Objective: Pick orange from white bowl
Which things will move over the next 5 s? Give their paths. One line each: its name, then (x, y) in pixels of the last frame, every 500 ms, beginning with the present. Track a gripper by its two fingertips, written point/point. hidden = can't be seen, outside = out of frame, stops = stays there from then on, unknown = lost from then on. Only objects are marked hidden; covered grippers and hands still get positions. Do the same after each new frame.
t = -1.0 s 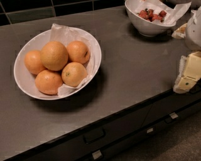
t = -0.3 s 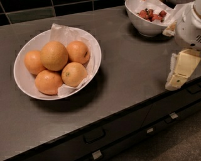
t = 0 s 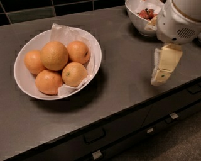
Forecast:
robot gripper: (155, 84)/(146, 29) (136, 81)/(120, 24) (125, 82)/(102, 23) (110, 78)/(85, 20) (87, 73)/(61, 18) (76, 76)/(51, 25) (73, 76)/(49, 25) (67, 75)/(44, 29) (60, 74)/(40, 32) (59, 74)/(41, 33) (58, 73)/(42, 37)

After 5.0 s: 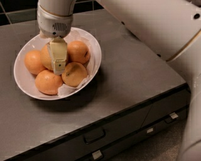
robot gripper: (58, 73)/(42, 37) (60, 73)/(43, 38) (60, 72)/(41, 38) (59, 72)/(38, 38) (59, 71)/(38, 38) (60, 71)/(40, 40) (61, 71)/(42, 42) (61, 71)/(43, 44) (59, 69)/(44, 47) (59, 69)/(44, 47) (58, 69)/(42, 45)

